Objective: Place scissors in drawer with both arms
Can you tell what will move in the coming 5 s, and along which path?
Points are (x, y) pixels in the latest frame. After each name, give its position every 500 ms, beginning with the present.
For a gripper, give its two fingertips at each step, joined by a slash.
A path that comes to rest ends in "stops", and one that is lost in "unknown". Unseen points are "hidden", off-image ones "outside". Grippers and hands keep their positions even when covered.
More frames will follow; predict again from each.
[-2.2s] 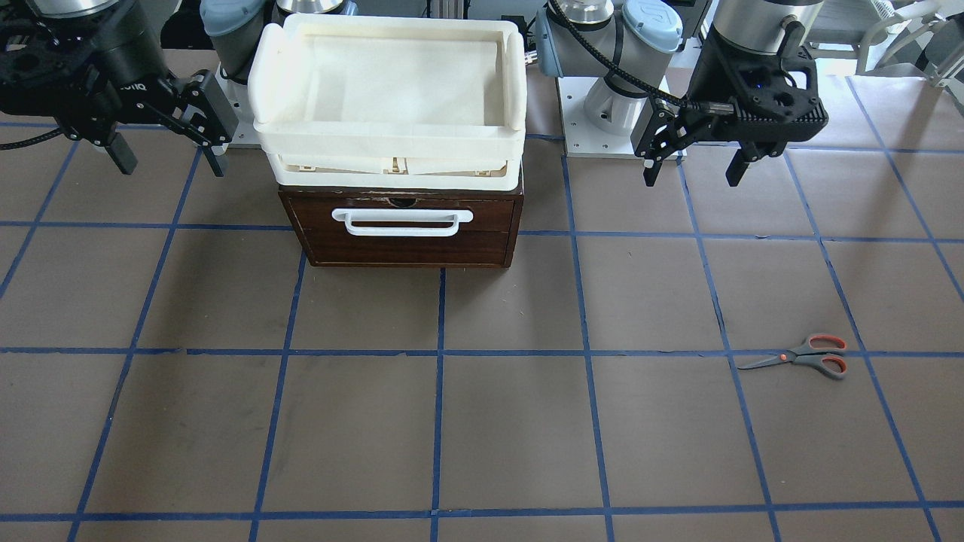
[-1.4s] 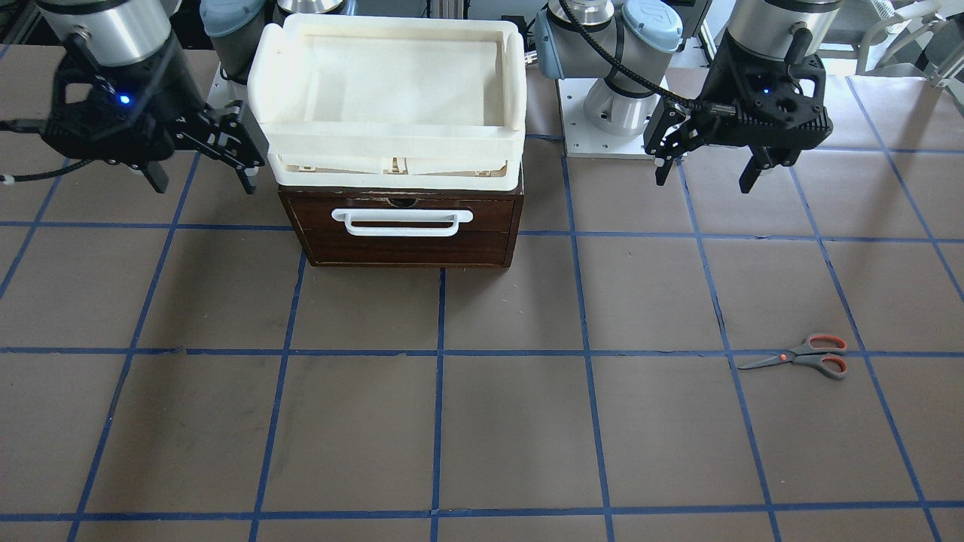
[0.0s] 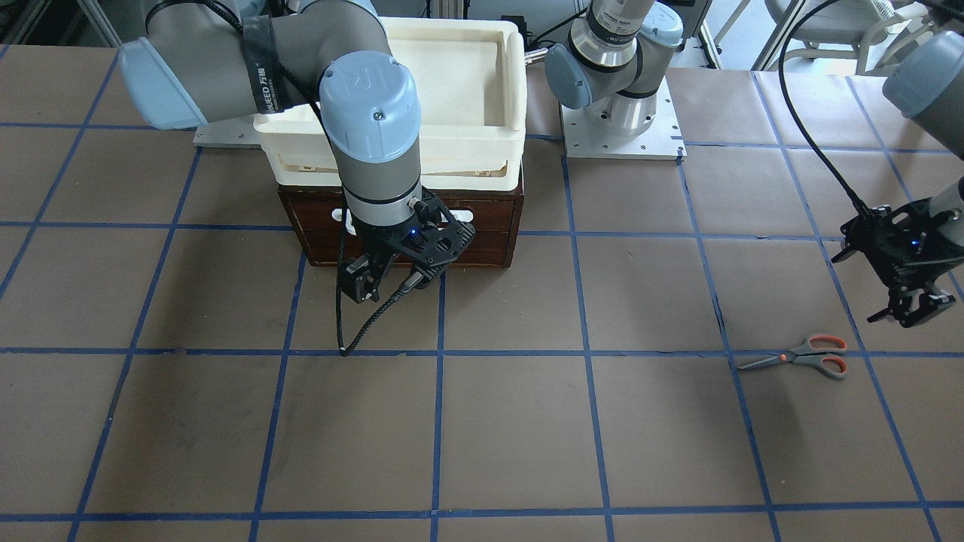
wooden drawer with white handle: (402, 220) (402, 220) (402, 220) (402, 220) (402, 220) (402, 221) (402, 224) (402, 229) (402, 234) (403, 242) (403, 250)
robot's left gripper: (868, 317)/(834, 263) (863, 351)/(841, 298) (848, 366)/(830, 314) (829, 373)/(813, 322) (822, 377)/(806, 328) (811, 382)/(797, 333) (808, 382)/(795, 335) (806, 381)/(795, 339) (804, 379)/(794, 341) stops
robot's right gripper: (418, 249)/(375, 293) (401, 243)/(392, 300) (396, 232)/(399, 291) (393, 221)/(397, 278) (394, 218)/(397, 274) (398, 229)/(399, 284) (397, 255)/(397, 310) (389, 277)/(388, 334) (391, 289)/(391, 347) (392, 307)/(392, 367) (393, 319)/(393, 380)

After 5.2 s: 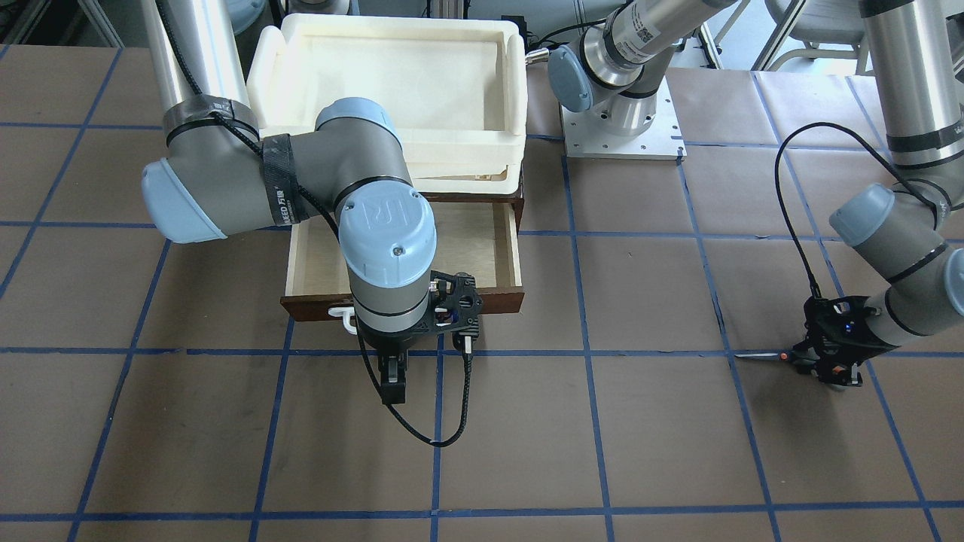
grey and orange scissors: (800, 357) (803, 360) (808, 362) (807, 360) (799, 354) (792, 349) (786, 345) (782, 337) (745, 324) (669, 306) (592, 287)
wooden drawer with white handle: (404, 253) (402, 260) (402, 260) (402, 260) (402, 260) (403, 263) (404, 267) (406, 274) stops
robot's left gripper: (800, 372)/(795, 350) (802, 370)/(798, 353) (808, 372)/(803, 354) (811, 374)/(806, 356) (808, 366)/(802, 347) (797, 360)/(792, 339) (792, 357)/(786, 337) (787, 352)/(781, 331) (778, 337)/(771, 315) (714, 314)/(706, 292) (594, 296)/(586, 275)
robot's right gripper: (394, 324)/(393, 385) (392, 335)/(391, 396) (388, 348)/(386, 411) (388, 351)/(386, 414) (386, 334)/(385, 396) (385, 336)/(387, 397) (388, 352)/(389, 413) (385, 362)/(385, 424) (372, 350)/(366, 415) (290, 287)/(254, 354) (244, 194)/(160, 231)

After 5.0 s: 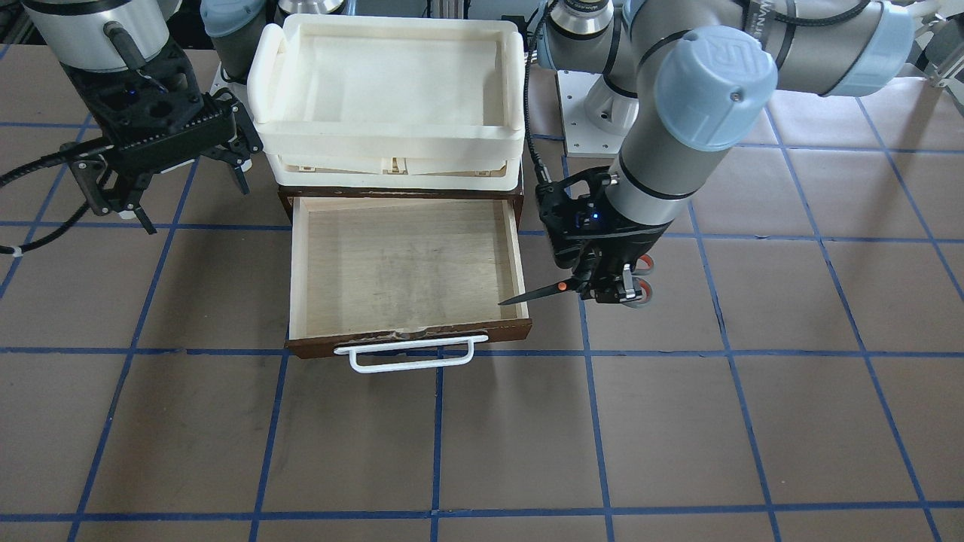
grey and orange scissors: (587, 286) (538, 281) (488, 276) (439, 271) (429, 275) stops
robot's left gripper: (587, 295)/(580, 273) (497, 280)/(490, 260) (450, 282)/(445, 263) (434, 279)/(429, 260) (428, 286)/(424, 267) (421, 282)/(418, 264) (425, 288)/(415, 236) (500, 278)/(468, 223) (627, 247)/(561, 204) (668, 183)/(593, 167) (693, 161)/(620, 156)
robot's right gripper: (244, 191)/(159, 226) (248, 149)/(159, 157) (251, 147)/(165, 144) (252, 150)/(167, 144) (251, 151)/(167, 144) (251, 151)/(167, 144) (252, 152)/(167, 145) (252, 152)/(168, 146) (251, 158)/(167, 151) stops

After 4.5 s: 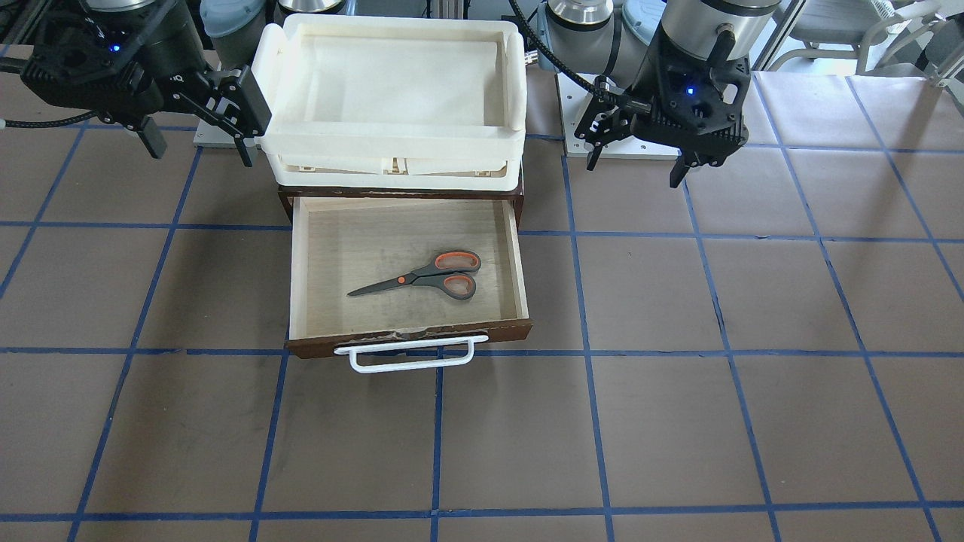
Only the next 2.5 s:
robot's left gripper: (668, 185)/(592, 168) (691, 162)/(618, 156) (713, 159)/(640, 159) (705, 165)/(631, 162) stops
robot's right gripper: (252, 161)/(168, 152) (252, 161)/(168, 152) (243, 167)/(157, 158) (236, 175)/(149, 166) stops

